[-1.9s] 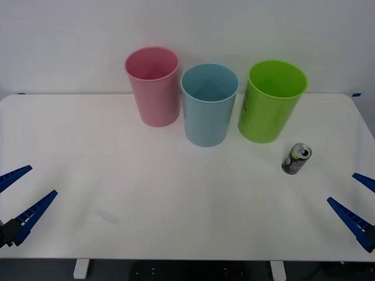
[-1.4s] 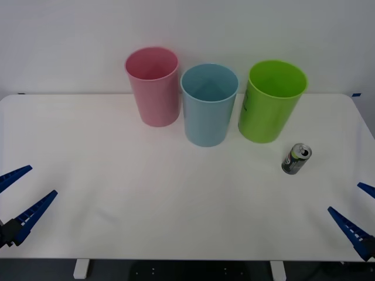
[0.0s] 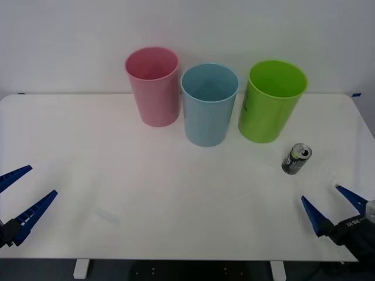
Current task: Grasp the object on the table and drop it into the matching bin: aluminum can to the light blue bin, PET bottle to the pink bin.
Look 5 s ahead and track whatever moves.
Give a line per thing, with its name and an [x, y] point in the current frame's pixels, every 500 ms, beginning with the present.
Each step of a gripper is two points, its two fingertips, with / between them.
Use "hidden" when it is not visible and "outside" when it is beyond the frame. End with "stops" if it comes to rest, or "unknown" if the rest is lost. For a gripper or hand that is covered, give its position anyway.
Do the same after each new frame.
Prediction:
black aluminum soda can: [296, 159] [296, 159] [296, 159] [296, 159] [296, 159] [296, 159] [295, 159] [295, 159] [293, 155] [289, 145] [292, 126]
right gripper: [302, 197]/[336, 186] [294, 186]/[328, 177] [287, 174]/[319, 166] [282, 164]/[314, 158] [278, 159]/[310, 153] [277, 156]/[306, 151] [283, 156]/[301, 152] [283, 155]/[300, 152] [281, 150]/[298, 148] [277, 142]/[293, 139] [278, 124]/[295, 120]

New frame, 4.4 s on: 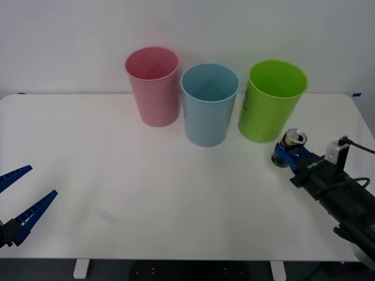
black aluminum soda can: [289, 148] [292, 131] [292, 109] [281, 87] [265, 71] [245, 57] [226, 49] [218, 47] [212, 58] hidden hidden
right gripper: [277, 145]/[293, 142] [278, 128]/[295, 124] [277, 106]/[295, 102] [267, 84]/[285, 80] [251, 68]/[270, 64] [232, 54]/[249, 50] [213, 46]/[230, 43] [205, 45]/[222, 41] [196, 45]/[214, 37] [193, 48]/[220, 36] [204, 54]/[233, 40]

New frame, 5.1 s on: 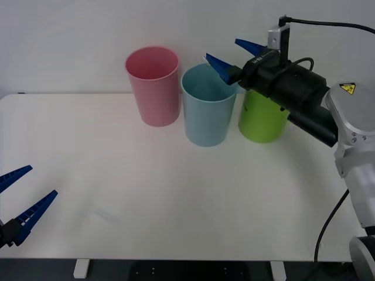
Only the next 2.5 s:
right gripper: [206, 54]/[236, 40] [230, 79]/[257, 60] [258, 116]/[290, 94] [287, 154]/[320, 127] [310, 183]/[341, 151] [322, 196]/[350, 162]

